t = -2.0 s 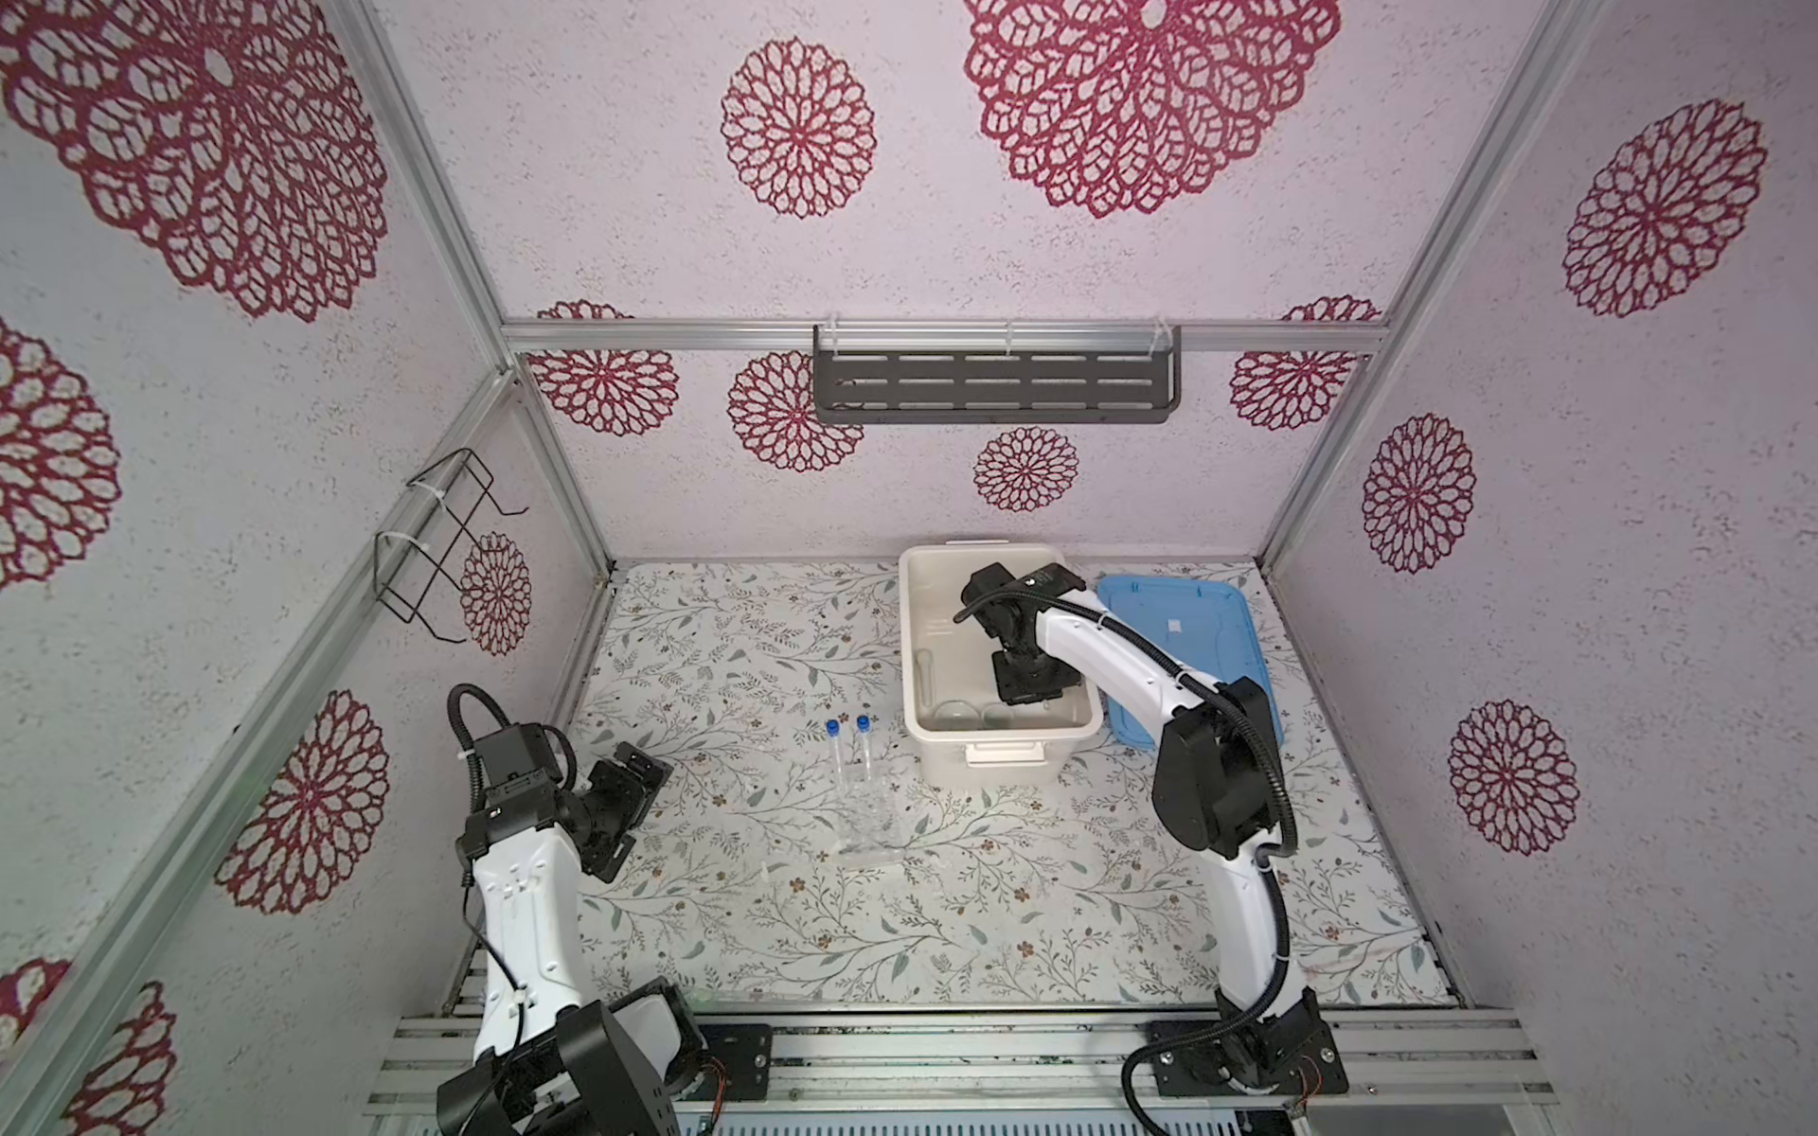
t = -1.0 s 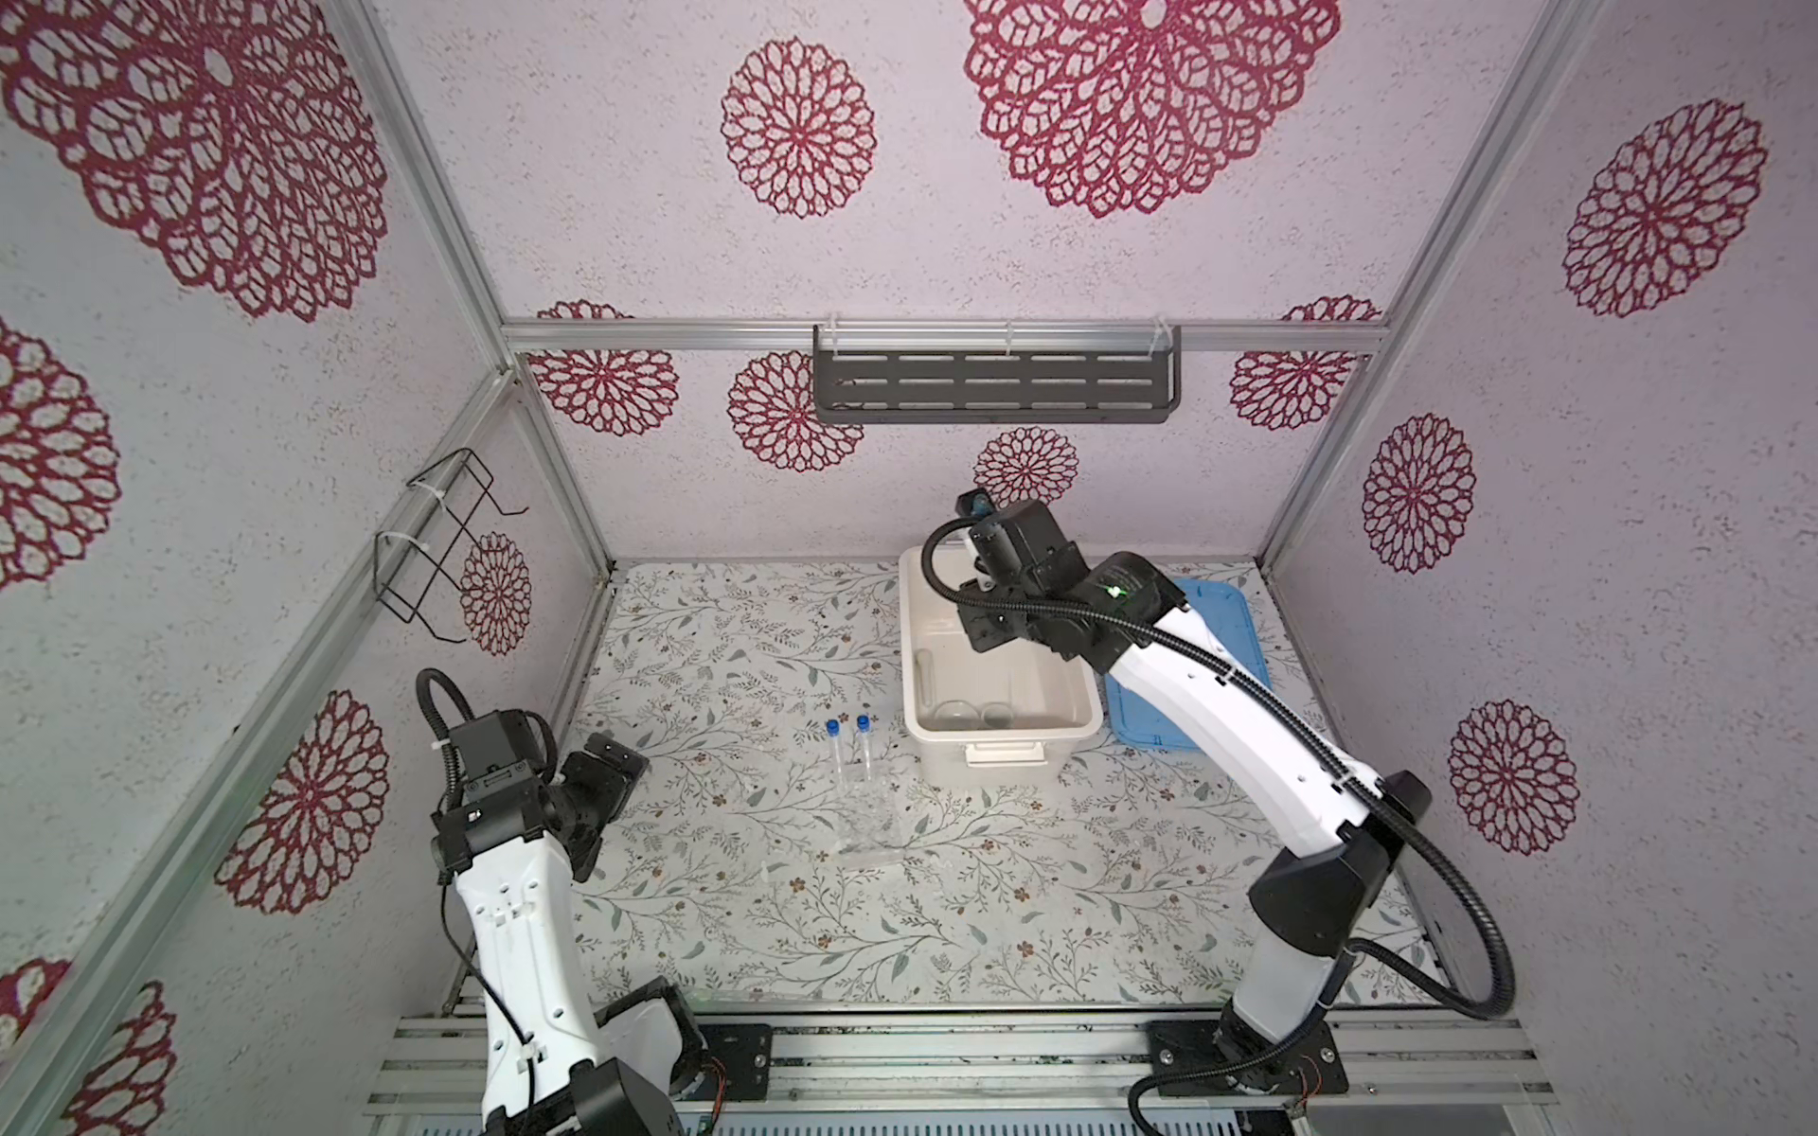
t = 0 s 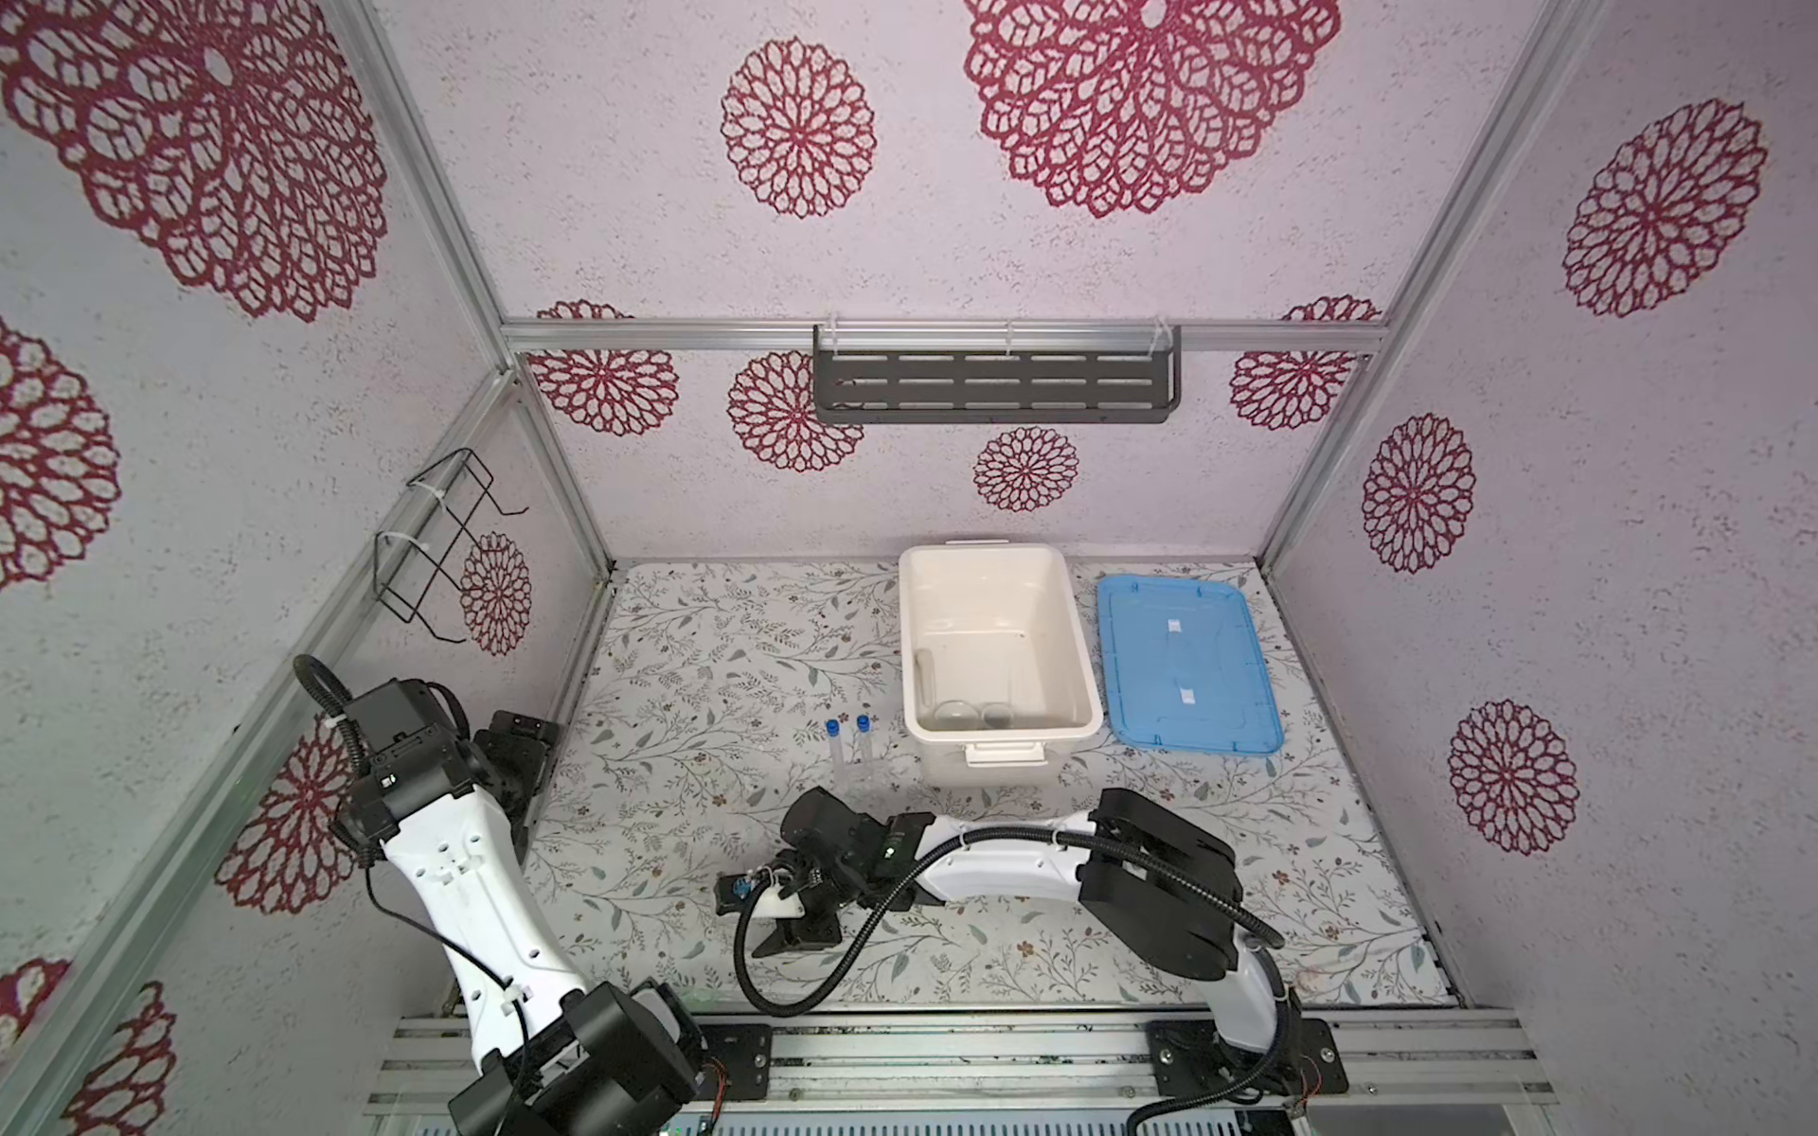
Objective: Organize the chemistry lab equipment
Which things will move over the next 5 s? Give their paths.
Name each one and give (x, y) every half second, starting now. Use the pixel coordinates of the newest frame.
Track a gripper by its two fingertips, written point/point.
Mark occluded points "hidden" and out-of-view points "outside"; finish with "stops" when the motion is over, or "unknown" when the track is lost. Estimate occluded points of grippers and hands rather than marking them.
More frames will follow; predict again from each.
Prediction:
robot's left gripper: (524, 826)/(550, 740) (546, 838)/(567, 753) (546, 837)/(567, 752) (547, 834)/(567, 750) (549, 832)/(569, 748) (564, 835)/(580, 752) (610, 828)/(630, 750) (640, 816)/(669, 744) (649, 826)/(678, 754) stops
robot's right gripper: (756, 955)/(750, 913) (746, 987)/(733, 937) (737, 1006)/(724, 965) (722, 968)/(720, 960) (735, 945)/(736, 942) (791, 922)/(791, 918) (880, 764)/(882, 762) (984, 612)/(986, 612) (989, 659)/(991, 659) (987, 670)/(988, 670) (972, 667)/(990, 668)

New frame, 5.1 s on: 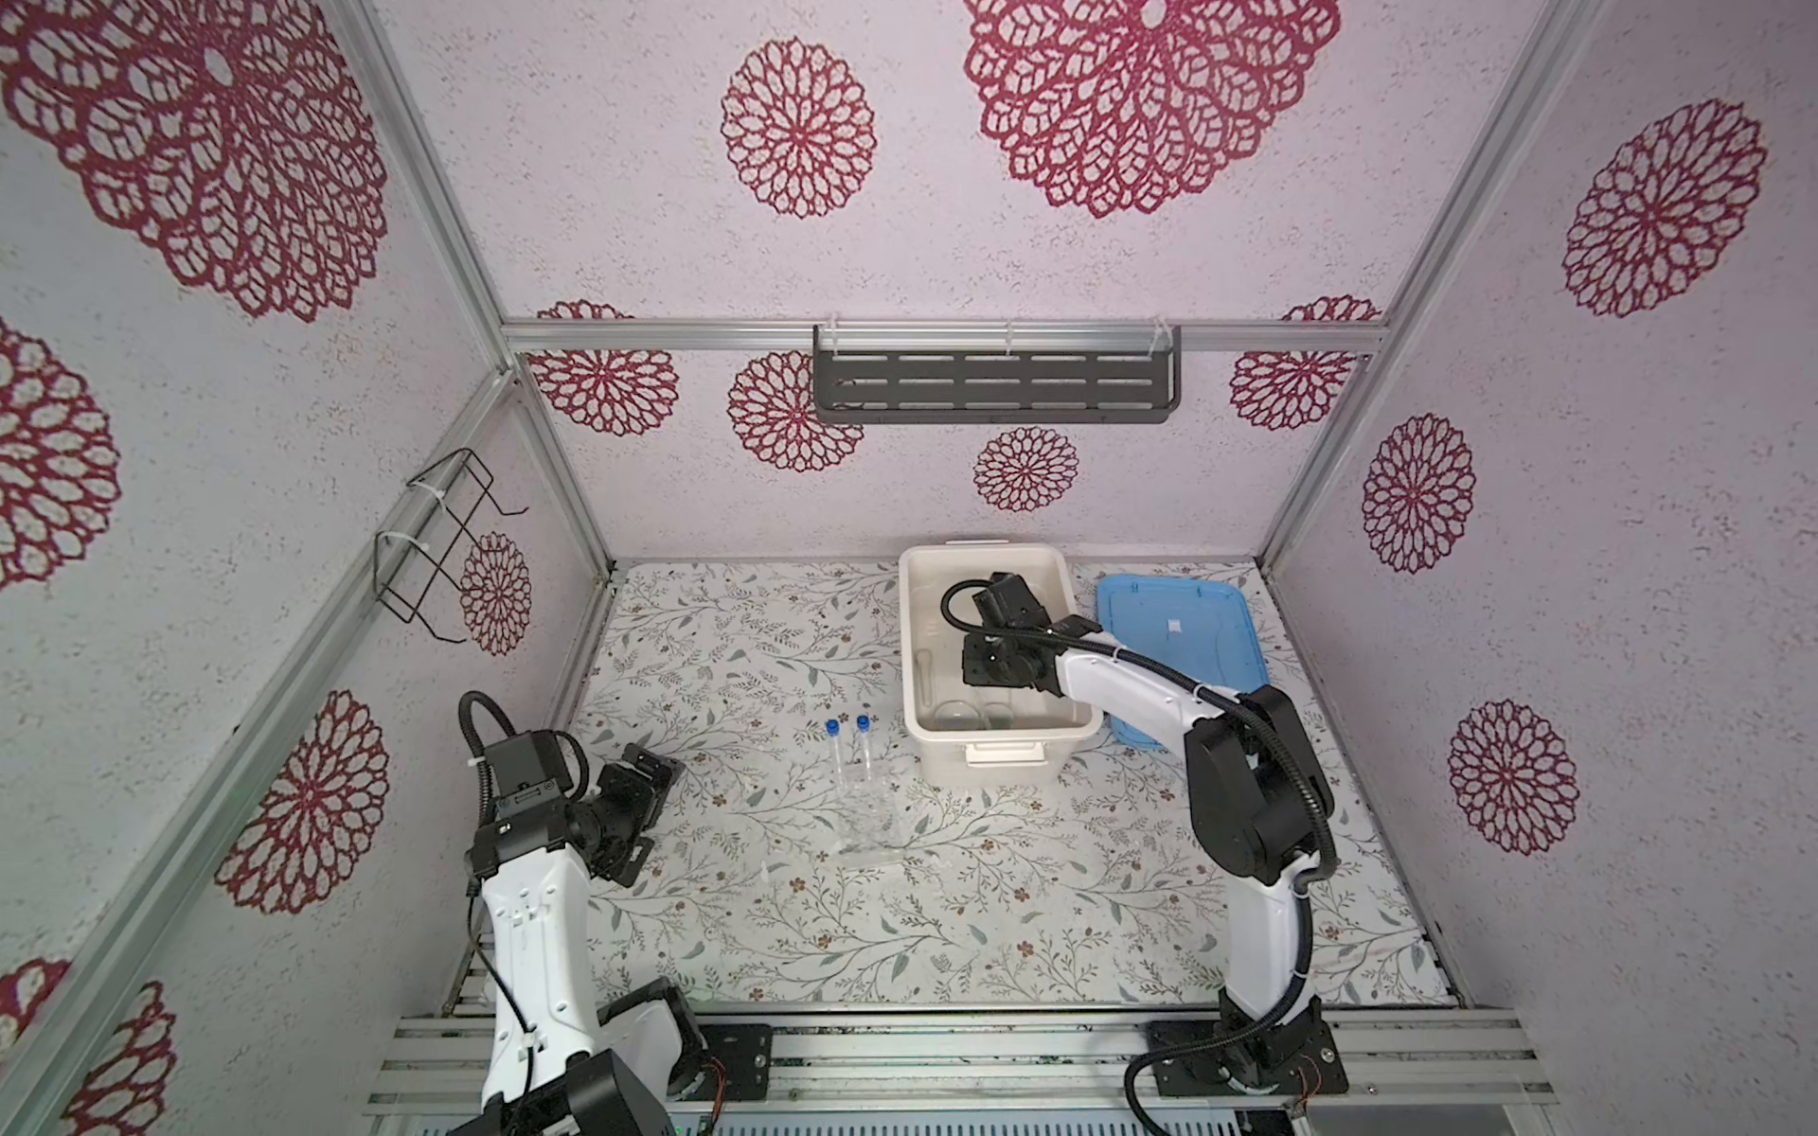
blue plastic lid: (1185, 662) (1185, 662) (1185, 662) (1185, 662) (1185, 662) (1188, 662) (1196, 661) (1216, 645) (1247, 591) (1196, 542) (1111, 511)
robot's left gripper: (654, 839)/(684, 766) (649, 786)/(688, 717) (626, 743)/(681, 679) (619, 752)/(682, 694) (605, 747)/(670, 690) (593, 695)/(656, 636) (597, 669)/(659, 610) (736, 635)/(800, 597) (901, 643)/(971, 655) (1018, 645)/(1084, 692) (1007, 607)/(1083, 648)
robot's right gripper: (973, 661)/(993, 662) (1027, 582)/(1051, 584) (1179, 669)/(1226, 682) (1161, 702)/(1224, 725) (1125, 698)/(1156, 707) (1105, 711)/(1120, 713) (1111, 706)/(1113, 706) (1140, 663)/(1142, 663) (1175, 601)/(1177, 602) (1143, 544)/(1144, 545) (1063, 522)/(1063, 524)

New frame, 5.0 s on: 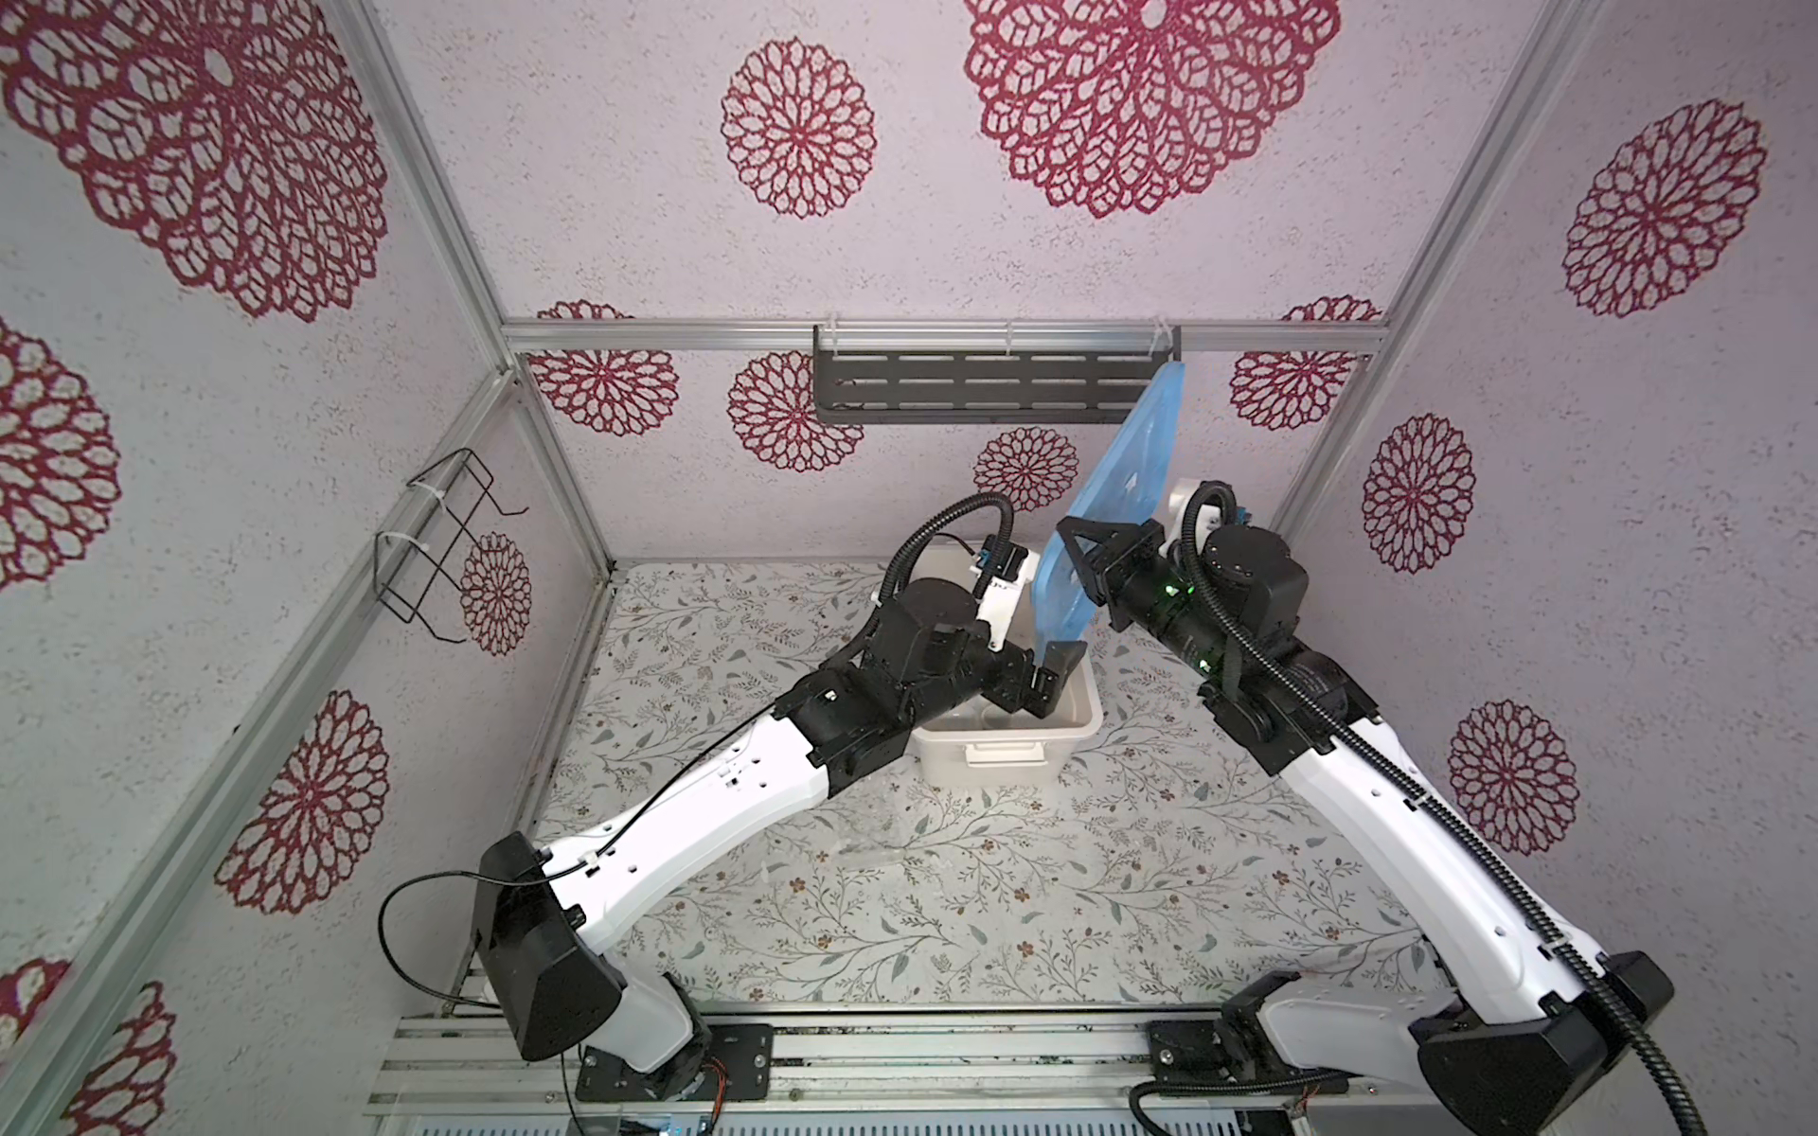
blue plastic lid: (1111, 511) (1082, 503) (1079, 537) (1087, 570) (1053, 562) (1000, 545) (996, 558) (994, 565) (1010, 574) (1034, 588) (1044, 609)
robot's left gripper: (1007, 607)/(1083, 648) (1005, 602)/(1060, 627) (993, 603)/(1022, 611) (978, 608)/(991, 611) (936, 579)/(948, 581) (878, 538)/(890, 542) (904, 533)/(914, 539) (931, 546)/(940, 553) (945, 559)/(962, 575) (974, 581)/(996, 602) (984, 593)/(1045, 662)
robot's right gripper: (1063, 522)/(1063, 524) (1026, 520)/(1027, 522) (1013, 541)/(1013, 542) (1010, 541)/(1017, 558) (1089, 506)/(1110, 533) (1075, 501)/(1090, 537) (1025, 483)/(1031, 532) (1019, 512)/(1024, 545) (1018, 529)/(1020, 548) (1036, 546)/(1037, 558) (1062, 585)/(1064, 604)

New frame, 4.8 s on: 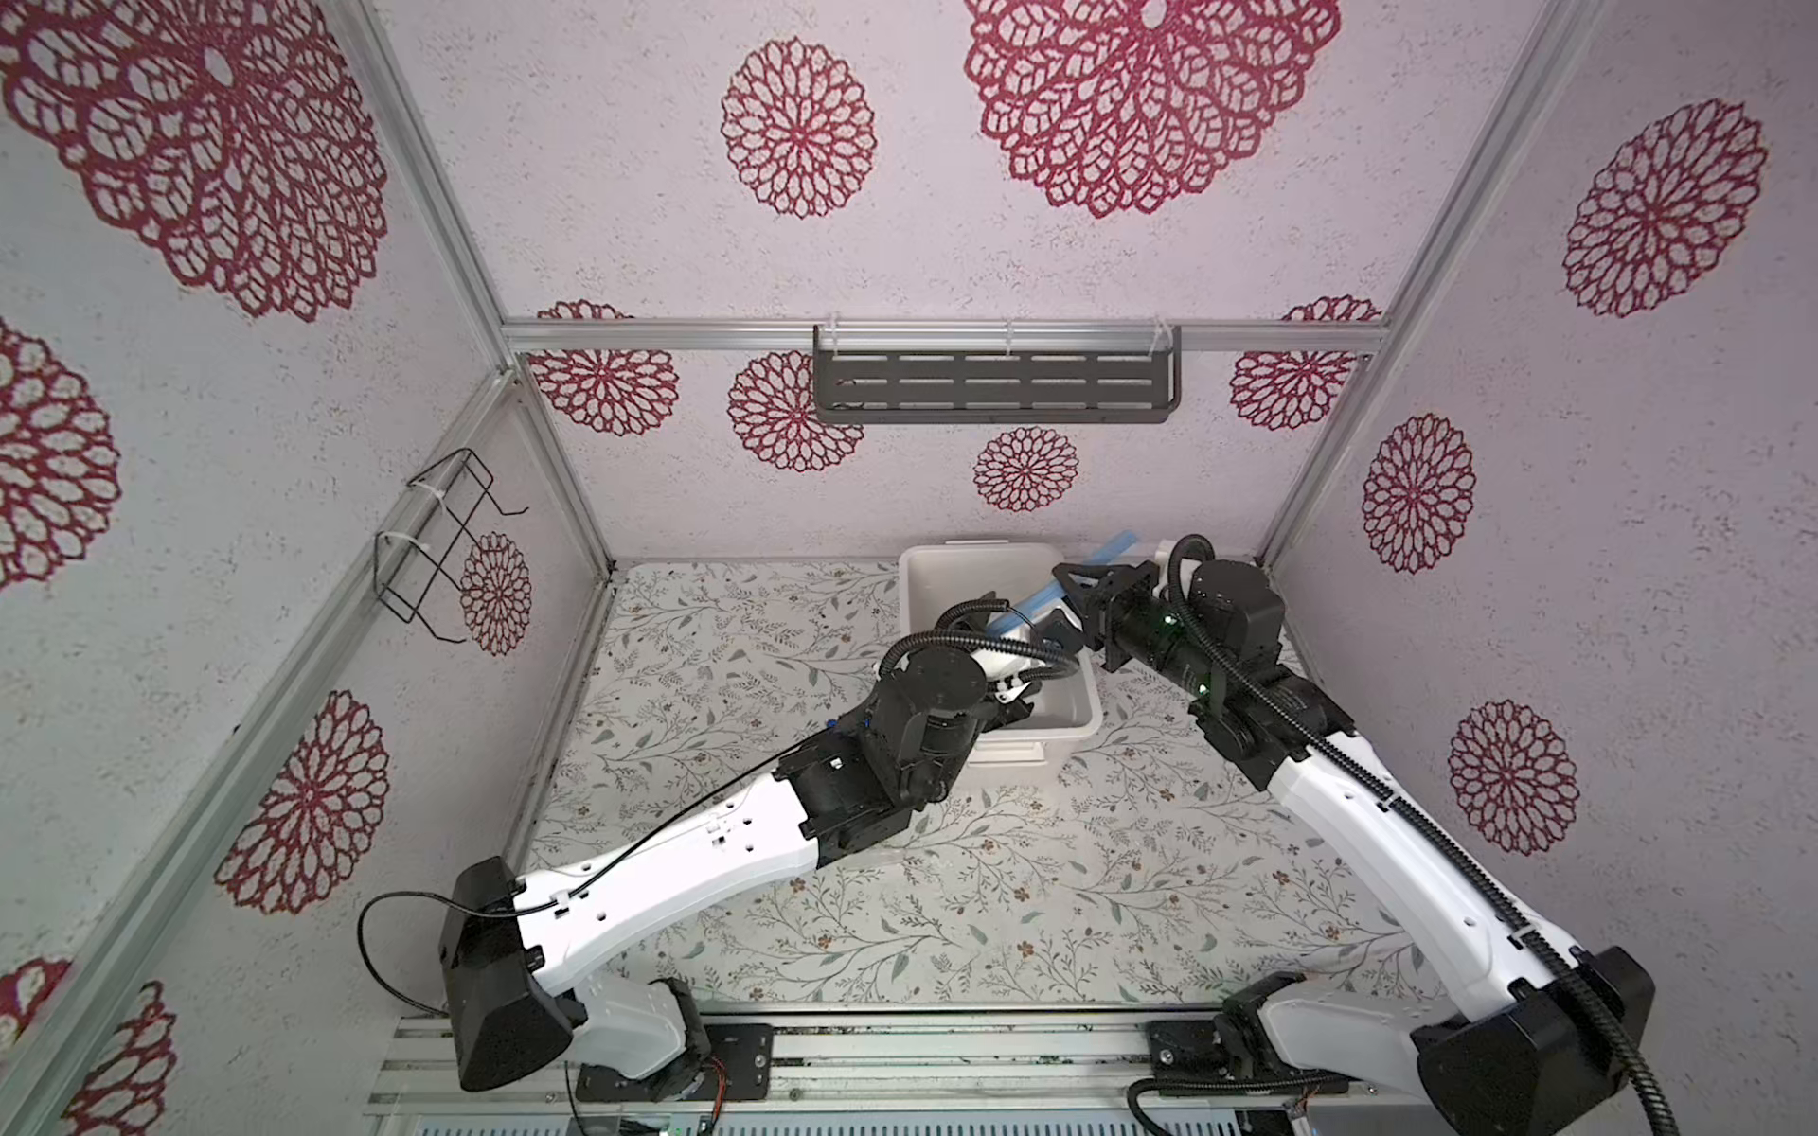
blue plastic lid: (1048, 596) (1037, 628) (1014, 645) (1026, 650) (1034, 659) (1028, 653) (1023, 653) stops
robot's left gripper: (990, 595)/(1025, 633) (990, 632)/(1046, 712) (954, 662)/(1017, 740) (882, 641)/(955, 681) (891, 679)/(962, 708) (870, 682)/(946, 703) (877, 683)/(952, 704) (877, 687)/(951, 706) (881, 682)/(956, 699) (877, 675)/(952, 691) (870, 670)/(946, 676)
robot's right gripper: (1055, 568)/(1056, 582) (1073, 616)/(1077, 637) (1094, 661)/(1105, 691) (1116, 682)/(1124, 699) (1131, 706)/(1134, 722) (1126, 714)/(1126, 734) (1114, 722)/(1116, 750) (1100, 719)/(1103, 748) (1092, 708)/(1104, 746) (1101, 719)/(1139, 761) (1110, 708)/(1143, 731)

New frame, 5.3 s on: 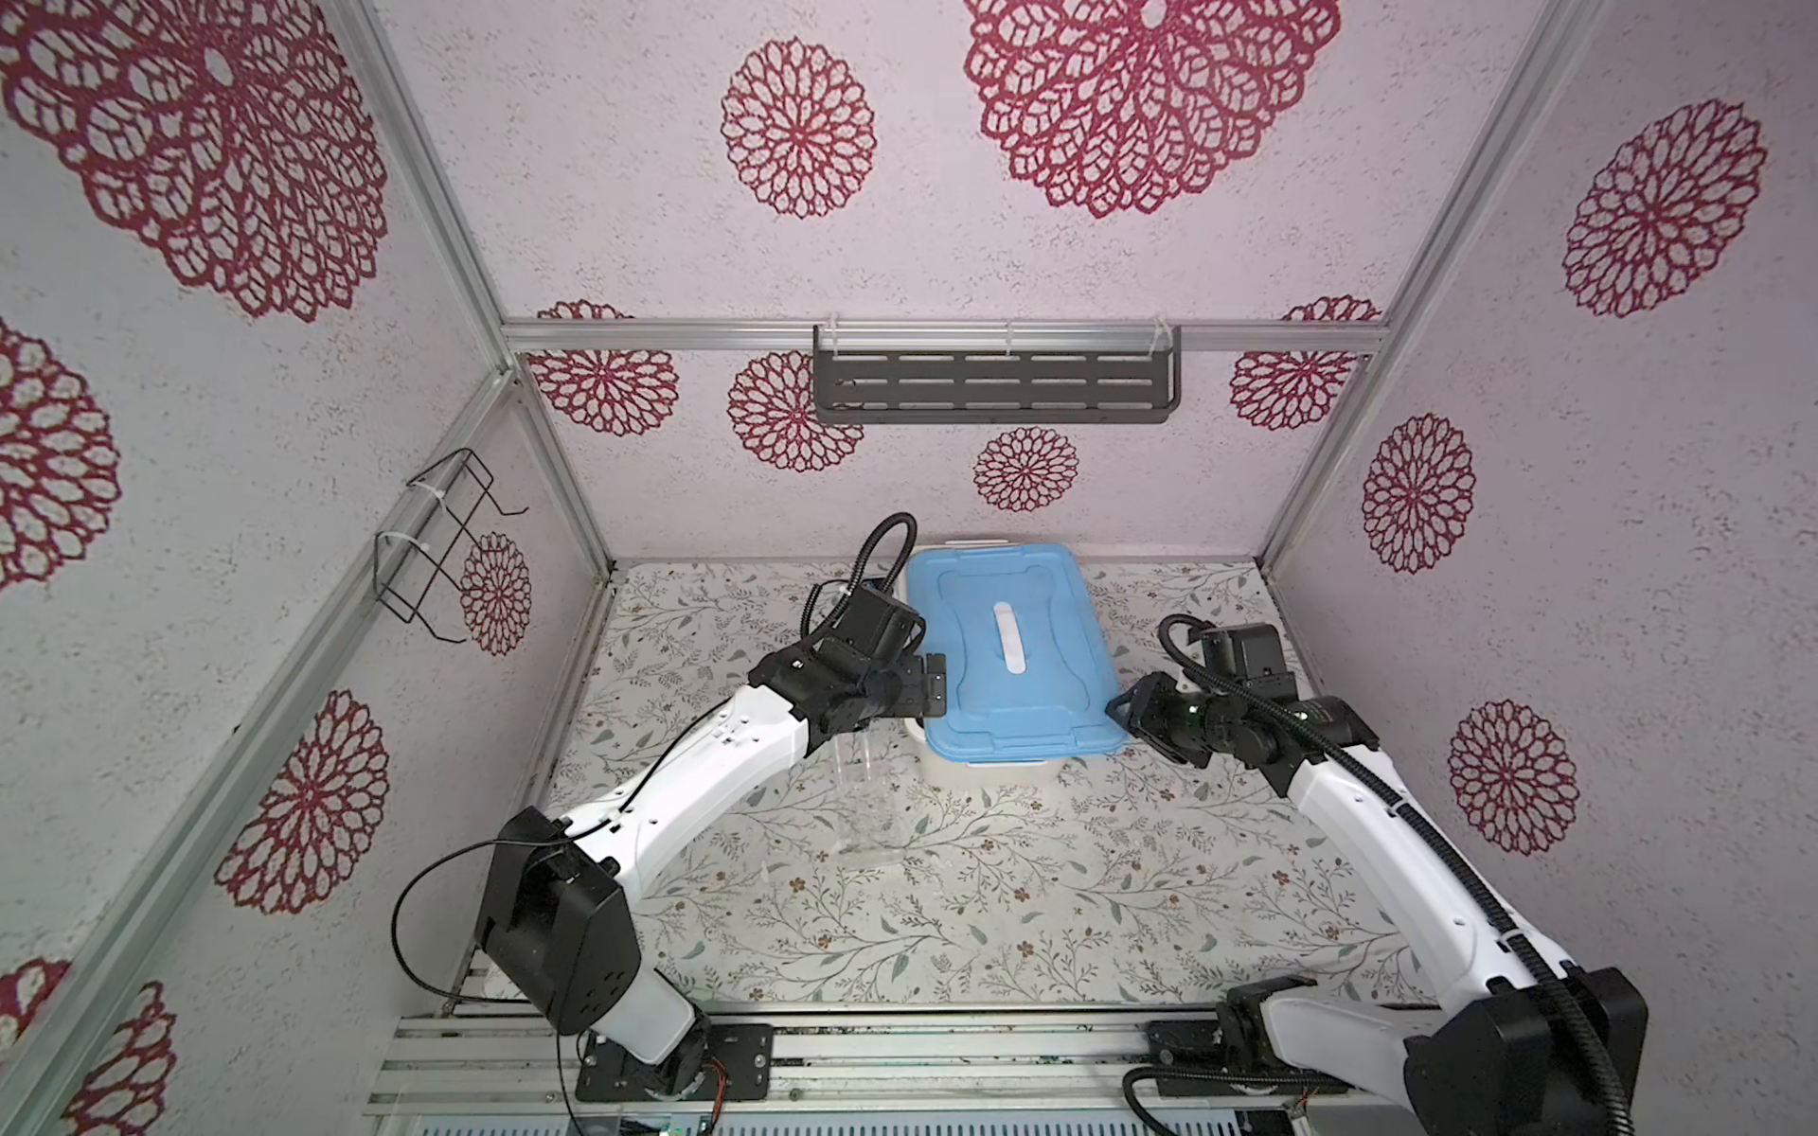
robot's left gripper: (867, 682)/(940, 681) (877, 683)/(950, 681) (877, 673)/(948, 672) (858, 664)/(927, 667) (854, 648)/(921, 658) (844, 639)/(911, 649) (841, 628)/(907, 636) (853, 617)/(917, 623) (805, 599)/(877, 597) (752, 657)/(824, 643) (748, 663)/(819, 646)
robot's right gripper: (1108, 708)/(1130, 724) (1102, 705)/(1117, 717) (1099, 697)/(1109, 706) (1085, 691)/(1097, 703) (1094, 688)/(1118, 703) (1085, 701)/(1102, 709) (1079, 682)/(1089, 685) (1065, 674)/(1091, 683) (1018, 717)/(1048, 693) (1007, 767)/(1007, 719) (1014, 748)/(1009, 706)

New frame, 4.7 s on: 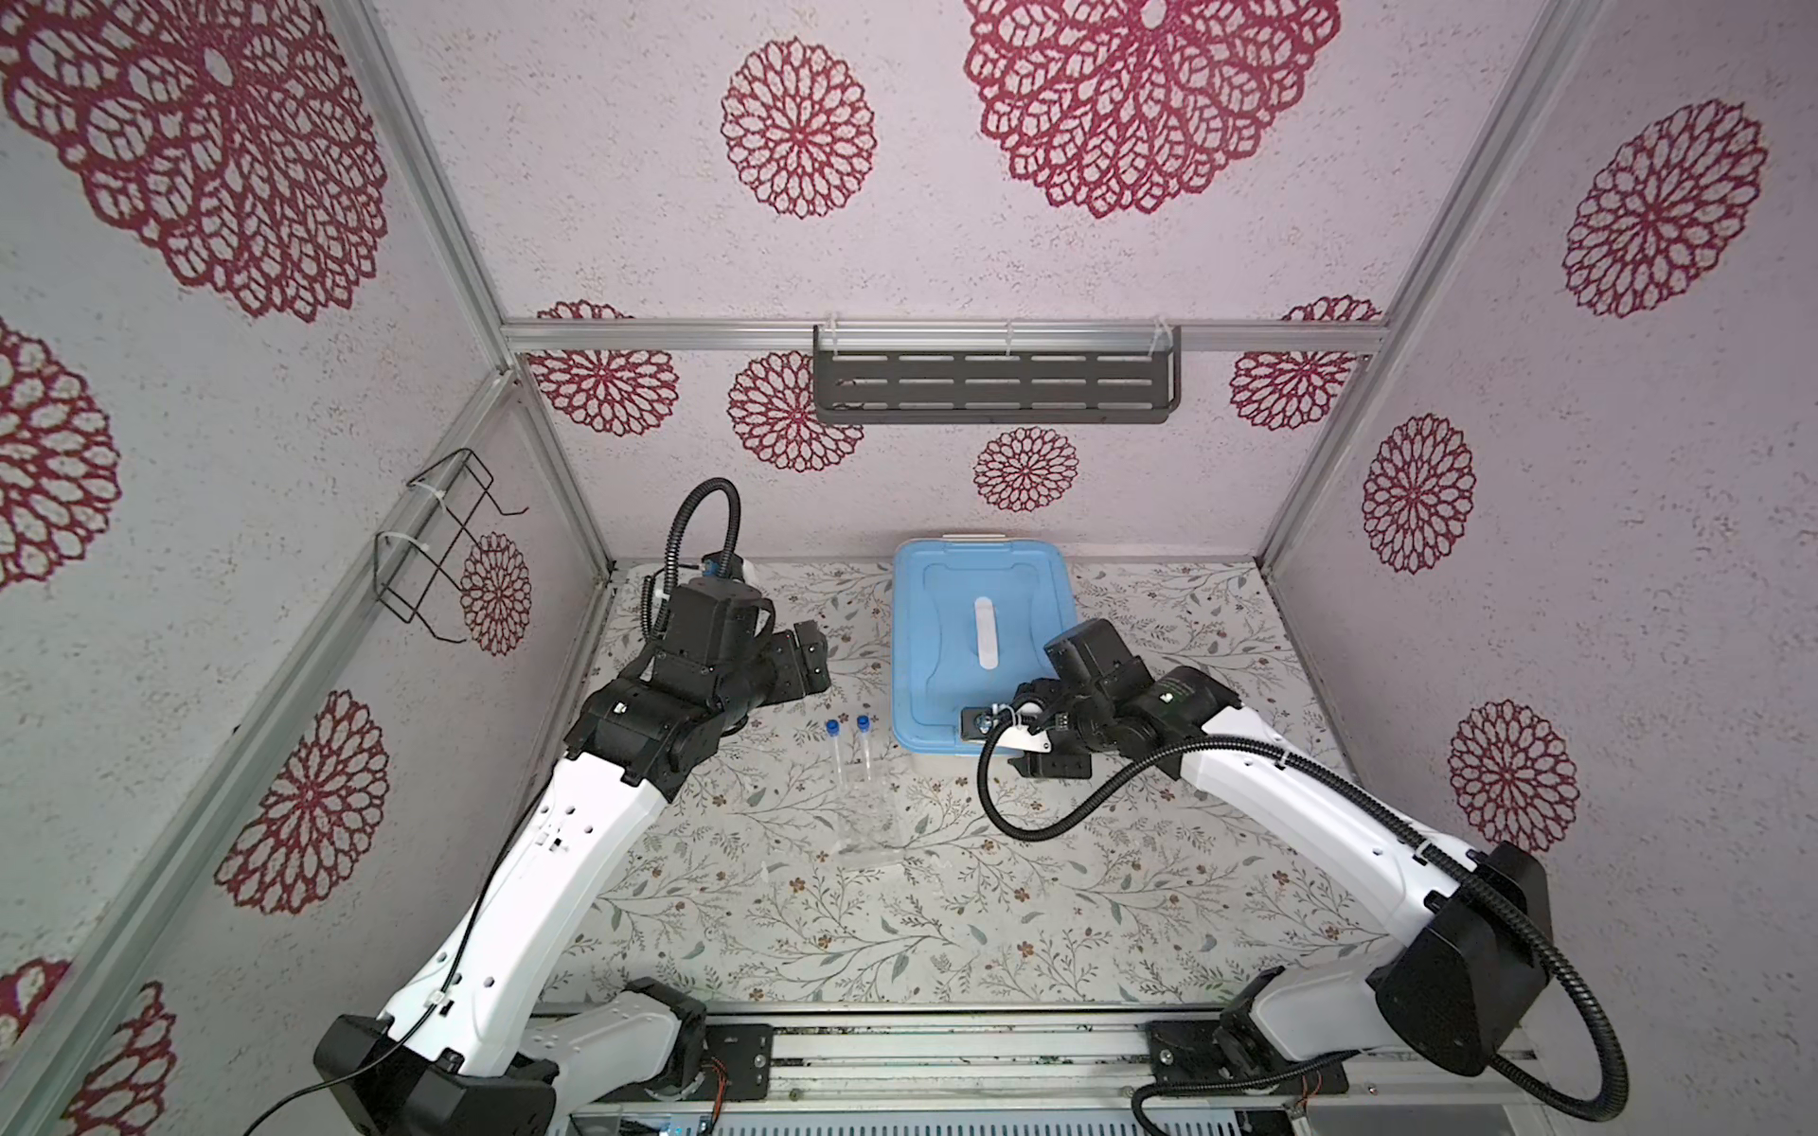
blue plastic lid: (988, 645) (987, 641) (986, 636) (986, 630) (986, 630) (986, 630) (986, 630) (1031, 635) (1092, 641) (1078, 642) (1066, 658)
white plastic bin: (988, 656) (988, 656) (988, 655) (988, 653) (988, 653) (988, 653) (988, 653) (1030, 664) (1087, 678) (1070, 681) (1063, 684)
robot's left gripper: (751, 658)/(823, 642) (745, 668)/(817, 651) (739, 669)/(812, 652) (716, 681)/(792, 662) (744, 677)/(820, 664) (841, 636)/(902, 630) (867, 648)/(922, 639) (937, 668)/(989, 662) (1036, 714)/(1089, 708) (919, 629)/(968, 614) (776, 648)/(824, 613)
robot's right gripper: (1013, 762)/(1012, 716) (1014, 751)/(1007, 706) (1018, 749)/(1010, 712) (1009, 740)/(1002, 710) (996, 745)/(997, 697) (993, 738)/(1026, 725) (1028, 721)/(1062, 721) (1079, 713)/(1110, 720) (1153, 707)/(1184, 732) (1047, 595)/(1075, 607) (937, 575)/(962, 582)

